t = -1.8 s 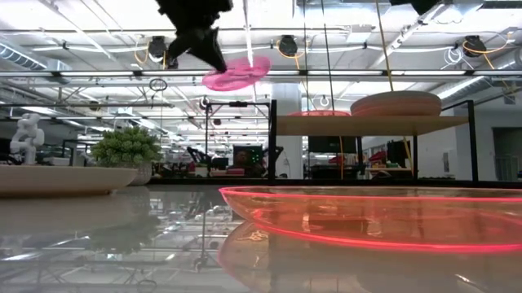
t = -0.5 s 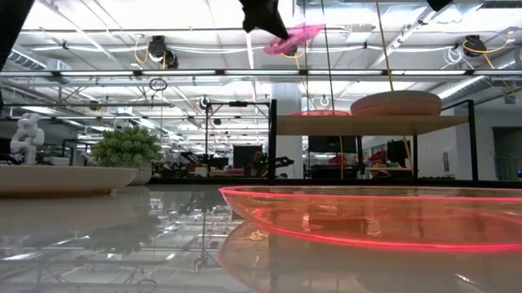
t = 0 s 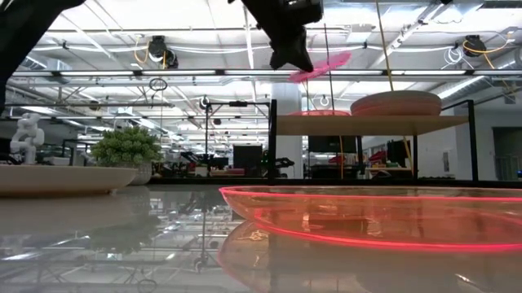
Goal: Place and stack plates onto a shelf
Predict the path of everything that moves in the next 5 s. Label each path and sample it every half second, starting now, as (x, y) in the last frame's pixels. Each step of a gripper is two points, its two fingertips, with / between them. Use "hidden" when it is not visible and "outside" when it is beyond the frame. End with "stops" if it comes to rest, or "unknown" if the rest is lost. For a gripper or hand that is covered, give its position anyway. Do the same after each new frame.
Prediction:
translucent pink plate: (321, 67) (321, 80) (319, 89) (322, 99) (320, 105) (319, 111) stops
robot's left gripper: (311, 70)/(311, 70) (315, 80)/(315, 80) (315, 84)/(315, 84) (315, 87)/(315, 88) (314, 90)/(314, 92) (314, 89)/(315, 92) (317, 82)/(318, 87) (298, 62)/(294, 59) (221, 74)/(210, 70) (142, 127)/(135, 132) (89, 139)/(87, 152)

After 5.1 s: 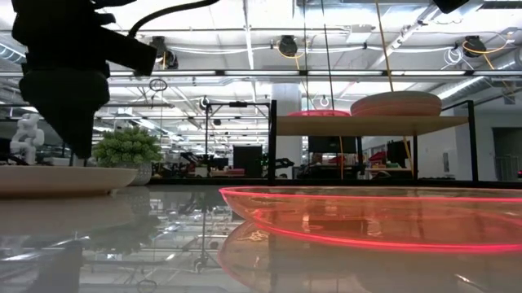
beige plate: (51, 180) (51, 180) (58, 179) (97, 162) (168, 125) (233, 79) (275, 36) (293, 22) (304, 25) (314, 28) (339, 35)
robot's left gripper: (83, 142)/(82, 157) (69, 164)/(70, 182) (71, 185)/(70, 186) (88, 166)/(88, 167) (134, 126)/(133, 127) (168, 77)/(167, 78) (193, 20)/(191, 20) (204, 27)/(202, 28) (214, 28)/(211, 29) (239, 31)/(227, 35) (262, 8)/(227, 20)
robot's right gripper: outside outside outside outside outside outside (382, 1)/outside (403, 15)/(387, 13) (397, 36)/(393, 35) (397, 36)/(396, 36) (413, 35)/(413, 35)

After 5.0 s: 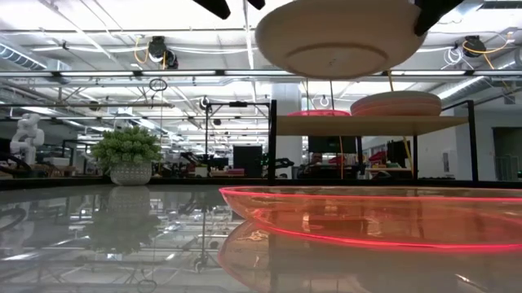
beige plate: (341, 36) (366, 39) (378, 43) (386, 53) (389, 70) (393, 91) (396, 102) (397, 99) (397, 100) stops
robot's left gripper: (262, 8)/(227, 18) (238, 14)/(215, 8) (238, 18)/(215, 12) outside outside outside outside (240, 11)/outside (246, 19)/(209, 7) (243, 9)/outside outside
robot's right gripper: (414, 34)/(414, 34) (419, 28)/(419, 28) (409, 40)/(409, 40) (408, 41)/(408, 41) (405, 61)/(405, 61) (407, 86)/(407, 86) (407, 97)/(407, 97) (407, 88)/(404, 88) (407, 76)/(402, 75) (409, 52)/(404, 55) (430, 1)/(416, 15)

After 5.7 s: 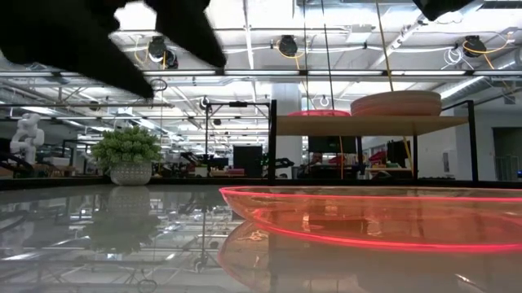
translucent orange plate: (393, 216) (394, 218) (396, 220) (397, 198) (399, 143) (357, 54) (331, 21) (333, 15) (340, 12) (332, 35) (322, 64)
robot's left gripper: (221, 55)/(151, 83) (250, 123)/(188, 170) (268, 167)/(222, 210) (248, 197)/(230, 211) (272, 171)/(271, 172) (289, 50)/(288, 50) (291, 27)/(291, 28) outside (334, 9)/(334, 10) (320, 67)/(320, 67) (317, 78)/(317, 78)
robot's right gripper: outside/(428, 12) outside/(421, 5) outside outside outside outside/(421, 0) outside outside outside outside outside

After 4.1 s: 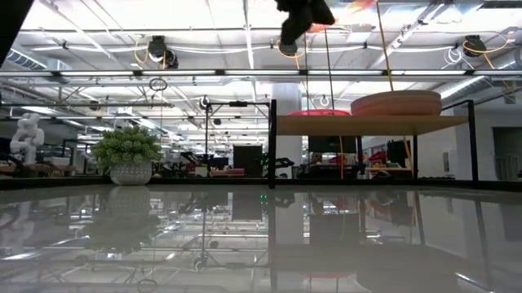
translucent orange plate: (341, 11) (330, 41) (319, 70) (319, 90) (321, 104) (319, 109) (319, 113) stops
robot's left gripper: (332, 20)/(332, 21) (314, 74)/(314, 74) (318, 80)/(319, 80) (318, 93)/(319, 93) (319, 101)/(319, 102) (318, 97)/(319, 99) (319, 89)/(325, 98) (301, 37)/(306, 33) (240, 23)/(240, 16) (185, 11)/(183, 7) (156, 36)/(155, 35)
robot's right gripper: outside outside outside outside outside outside outside outside outside outside (431, 18)/(431, 18)

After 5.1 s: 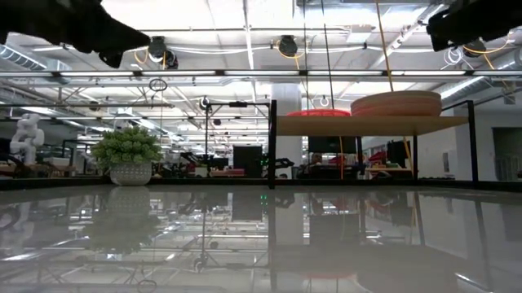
robot's left gripper: (151, 43)/(151, 42) (137, 69)/(136, 69) (136, 80)/(136, 80) (138, 81)/(138, 81) (138, 81)/(138, 81) (134, 75)/(134, 75) (129, 73)/(129, 73) (129, 74)/(129, 74) (129, 74)/(129, 74) (130, 72)/(129, 71) (130, 70)/(130, 70)
robot's right gripper: (431, 26)/(431, 26) (428, 50)/(428, 50) (418, 66)/(418, 66) (408, 89)/(408, 89) (401, 100)/(401, 100) (404, 107)/(404, 107) (407, 93)/(407, 93) (412, 76)/(412, 76) stops

